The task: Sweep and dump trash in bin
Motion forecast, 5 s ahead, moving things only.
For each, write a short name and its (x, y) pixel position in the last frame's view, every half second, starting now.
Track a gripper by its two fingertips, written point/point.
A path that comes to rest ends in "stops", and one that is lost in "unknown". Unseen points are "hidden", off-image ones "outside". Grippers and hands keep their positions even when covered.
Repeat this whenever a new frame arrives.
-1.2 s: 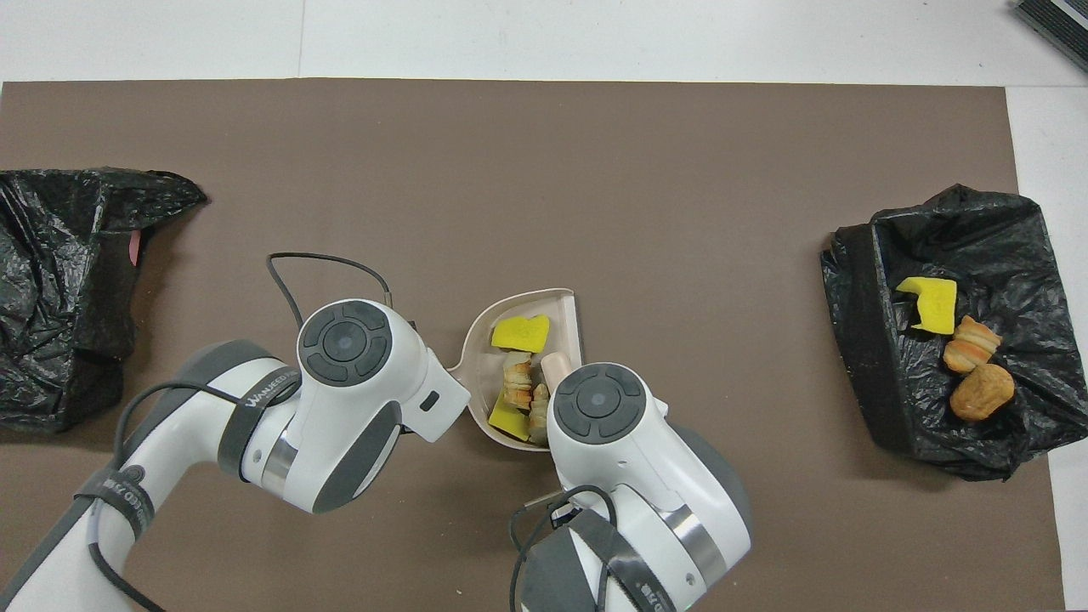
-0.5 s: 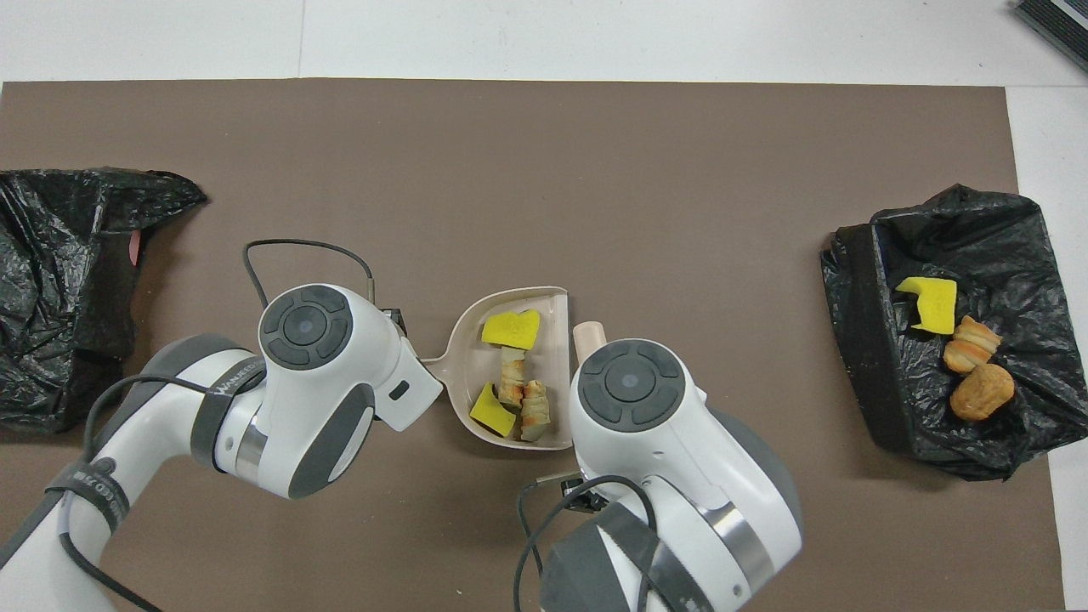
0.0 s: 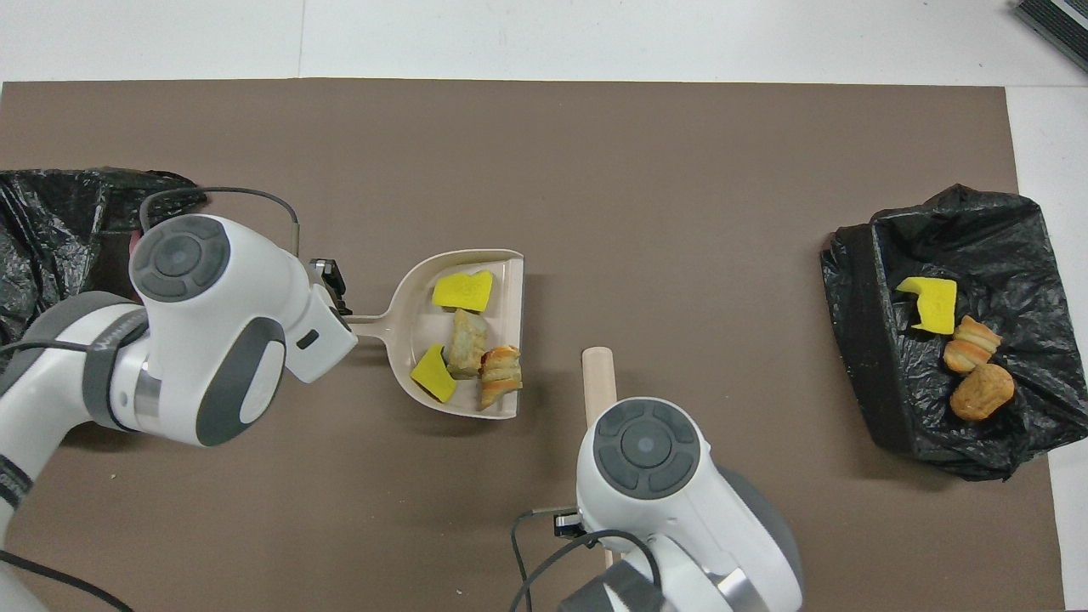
beige dustpan: (442, 332) (332, 287) (157, 299) (16, 323) (1, 301) hidden hidden hidden hidden hidden hidden
beige hand brush: (607, 454) (549, 504) (554, 507) stops
larger yellow sponge piece: (462, 291) (361, 244) (194, 250) (40, 275) hidden hidden hidden hidden hidden hidden hidden
smaller yellow sponge piece: (433, 374) (325, 334) (157, 348) (9, 377) hidden hidden hidden hidden hidden hidden hidden
pale ridged pastry: (468, 342) (363, 300) (197, 311) (45, 338) (3, 327) (35, 310) stops
orange striped pastry: (500, 376) (398, 336) (227, 351) (80, 379) (24, 353) (51, 349) stops
robot's left gripper: (341, 334)/(343, 312) (224, 291)/(227, 268) (41, 302)/(47, 278) outside outside outside outside outside outside outside outside
robot's right gripper: (625, 530)/(604, 531) (559, 572)/(541, 573) (568, 575)/(546, 575) (591, 528)/(531, 524) (671, 398)/(599, 381) (856, 331)/(766, 311) (993, 324)/(887, 294) (1014, 299)/(905, 269) (1022, 320)/(914, 288) (1025, 323)/(918, 290) (1024, 309)/(917, 289)

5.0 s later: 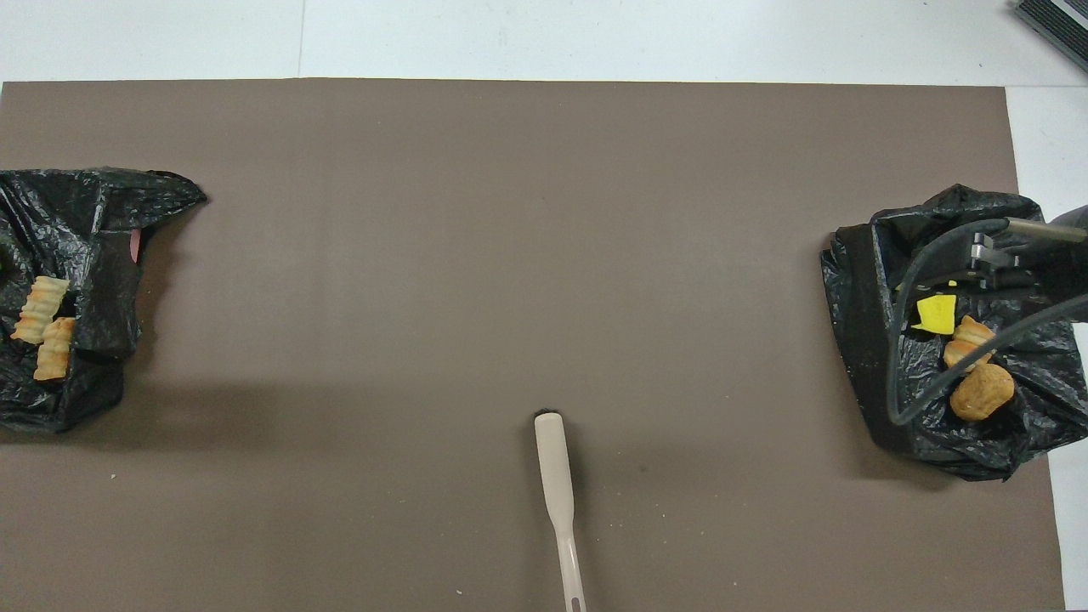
beige dustpan: hidden (0, 335) (3, 329) (42, 313) (180, 281) (321, 261) (450, 260) (533, 275) stops
robot's left gripper: outside outside outside outside (72, 343)/(59, 322) (252, 344)/(231, 330) (433, 346)/(411, 339) (533, 353)/(513, 351) (537, 318)/(476, 319) (460, 279)/(395, 289) (347, 263)/(273, 264)

